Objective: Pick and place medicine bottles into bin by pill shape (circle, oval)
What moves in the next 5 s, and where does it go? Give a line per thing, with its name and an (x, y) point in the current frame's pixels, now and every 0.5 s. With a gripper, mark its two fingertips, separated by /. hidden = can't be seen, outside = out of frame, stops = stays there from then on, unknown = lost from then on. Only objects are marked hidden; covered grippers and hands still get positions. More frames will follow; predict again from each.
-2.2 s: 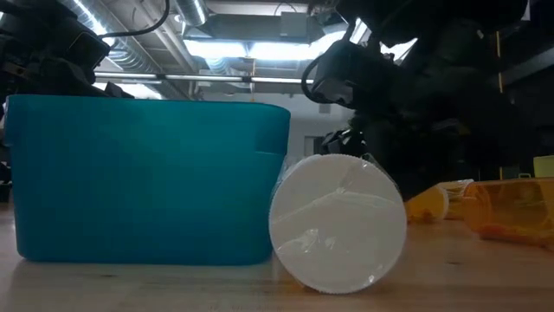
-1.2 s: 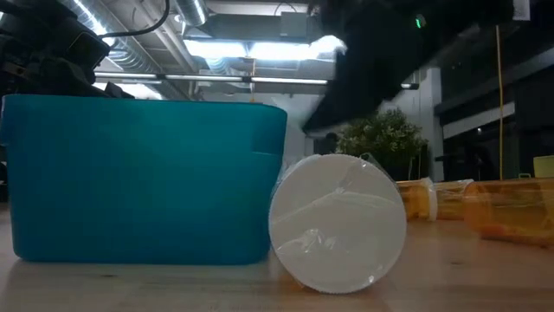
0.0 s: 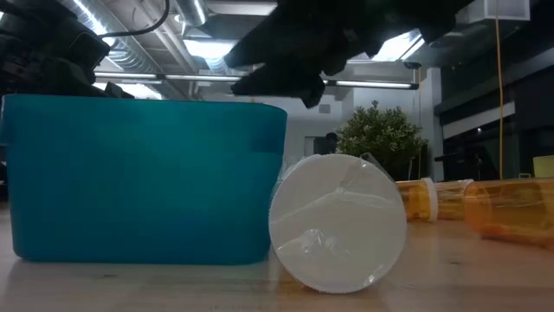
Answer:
right gripper: (227, 61)/(232, 89) (251, 115)/(255, 119) (260, 139)/(267, 146) (261, 144)/(268, 149) (254, 128)/(261, 133) (312, 127)/(315, 128) (393, 142)/(391, 137) (392, 151)/(389, 145) (390, 159)/(387, 153) (406, 176)/(397, 170) (405, 196)/(407, 189)

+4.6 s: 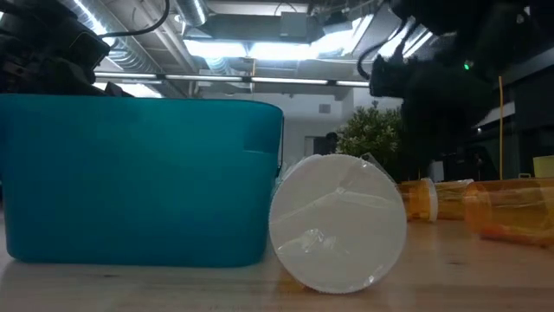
orange pill bottle with white cap: (405, 201) (407, 201) (391, 172) (379, 149) hidden hidden hidden hidden hidden hidden hidden
right gripper: (410, 179)/(400, 173) (404, 200)/(409, 192) (392, 168)/(398, 163) (383, 143)/(390, 139) outside outside outside outside outside (489, 107)/(474, 97) (466, 116)/(455, 113)

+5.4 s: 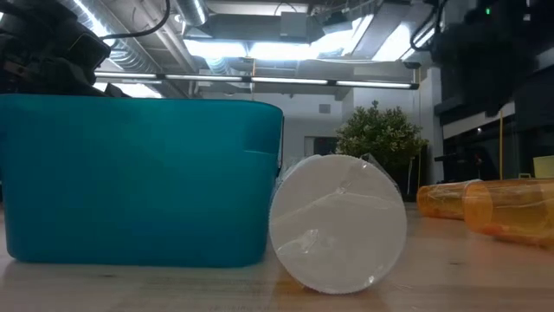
orange pill bottle with white cap: (454, 200) (454, 200) (454, 200) (456, 200) (461, 171) (466, 133) hidden hidden hidden hidden hidden
right gripper: (490, 118)/(472, 113) (454, 152)/(429, 131) (458, 183)/(433, 166) (454, 206)/(448, 195) (456, 186)/(462, 179) (462, 146)/(467, 139) outside outside outside outside (536, 163)/(506, 114)

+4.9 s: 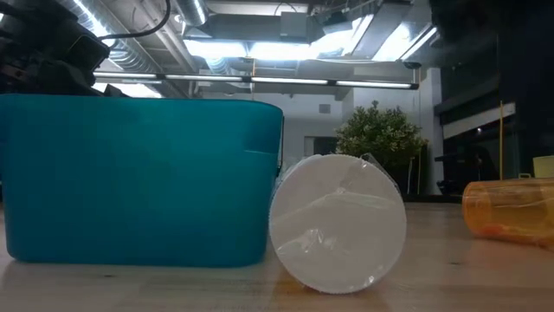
orange pill bottle with white cap: (521, 212) (522, 212) (523, 212) (531, 158) (544, 68) hidden hidden hidden hidden hidden hidden
right gripper: (538, 156)/(506, 104) (525, 189)/(505, 152) (511, 222)/(503, 201) (518, 180)/(514, 166) (539, 89)/(533, 77) outside outside outside outside (357, 154)/(367, 158) (355, 161)/(370, 167)

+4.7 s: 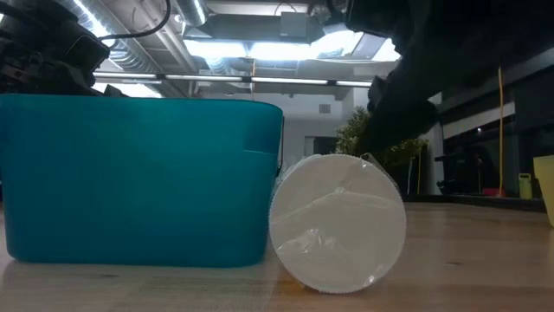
orange pill bottle with white cap: (337, 223) (337, 223) (337, 223) (337, 223) (337, 223) (342, 218) (352, 212) (359, 213) (366, 214) (376, 215) (391, 216)
left gripper: (140, 133)/(158, 130) (140, 133)/(158, 130) (140, 133)/(158, 130) (131, 145)/(150, 140) (120, 159)/(139, 154) stops
right gripper: (357, 154)/(367, 158) (354, 165)/(372, 174) (354, 113)/(370, 120) (345, 40)/(409, 119) (315, 51)/(419, 162) (318, 134)/(397, 167) (351, 193)/(410, 199) (364, 168)/(388, 175) (376, 142)/(366, 151) (393, 158)/(360, 158) (418, 236)/(378, 210)

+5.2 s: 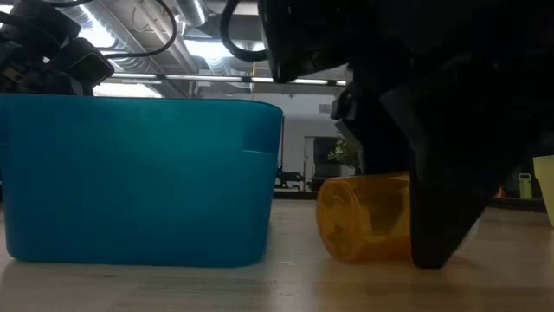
orange pill bottle with white cap: (397, 217) (472, 160) hidden hidden hidden hidden hidden hidden hidden hidden hidden
left gripper: (119, 162)/(138, 157) (118, 163)/(137, 158) (117, 164)/(136, 159) (117, 164)/(136, 159) (117, 164)/(136, 159) (117, 164)/(136, 159) (117, 164)/(136, 159) (119, 146)/(137, 140) (123, 96)/(127, 85) (131, 94)/(123, 82) (137, 92)/(120, 79)
right gripper: (428, 267)/(385, 231) (502, 201)/(469, 177) outside outside outside outside outside outside outside outside (260, 49)/(303, 51)

